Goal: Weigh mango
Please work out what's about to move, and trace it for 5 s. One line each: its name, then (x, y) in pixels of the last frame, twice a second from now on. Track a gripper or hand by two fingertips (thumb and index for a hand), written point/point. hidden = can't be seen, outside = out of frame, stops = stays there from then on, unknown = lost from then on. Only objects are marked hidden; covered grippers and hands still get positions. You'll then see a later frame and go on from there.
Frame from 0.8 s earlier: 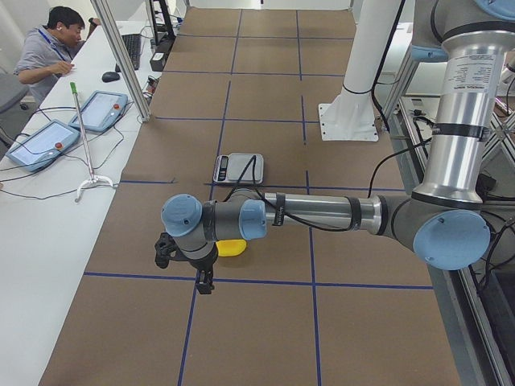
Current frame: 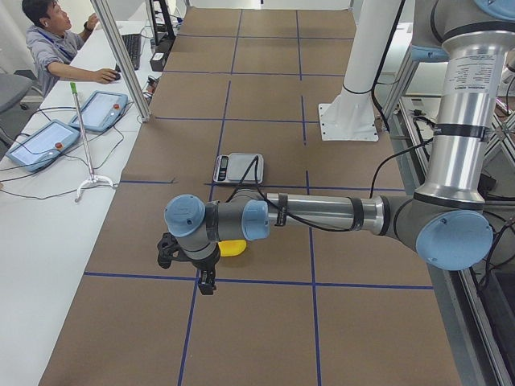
yellow mango: (229, 248) (229, 248) (229, 248) (229, 248) (229, 248) (229, 247) (229, 233) (228, 220) (235, 198) (248, 170) (250, 161)
black robot gripper: (208, 294)/(211, 270) (209, 290)/(212, 267) (210, 286)/(214, 263) (213, 277)/(216, 256) (217, 269)/(219, 249) (220, 260)/(222, 241) (222, 246)/(224, 228) (224, 232)/(226, 215) (232, 208)/(234, 193) (245, 179)/(246, 165) (248, 170)/(248, 157)
human hand on the right: (94, 18)/(100, 20) (90, 26)/(95, 29) (87, 34)/(91, 38) stops

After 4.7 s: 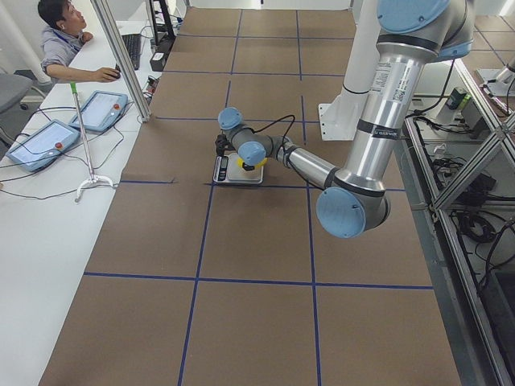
black robot gripper: (249, 170)/(250, 157) (247, 170)/(248, 156) (244, 170)/(245, 156) (241, 172)/(242, 158) (237, 177)/(238, 162) (233, 185)/(234, 168) (233, 228)/(235, 209) (233, 271)/(236, 250) (234, 292)/(236, 269) (234, 299)/(236, 275) (238, 301)/(240, 277)
human hand on the left: (115, 71)/(121, 75) (115, 71)/(120, 75) (114, 71)/(120, 75) (114, 72)/(120, 76) (114, 72)/(119, 76) (113, 72)/(119, 76) (113, 72)/(119, 76) (113, 72)/(119, 76) (101, 70)/(106, 75) (81, 67)/(83, 72) (72, 65)/(76, 69)
human hand on the right: (87, 34)/(91, 38) (87, 34)/(91, 38) (87, 34)/(91, 38) (90, 37)/(95, 39) (97, 42)/(102, 42) (103, 47)/(109, 44) (103, 47)/(109, 44) (103, 47)/(109, 44) outside outside outside

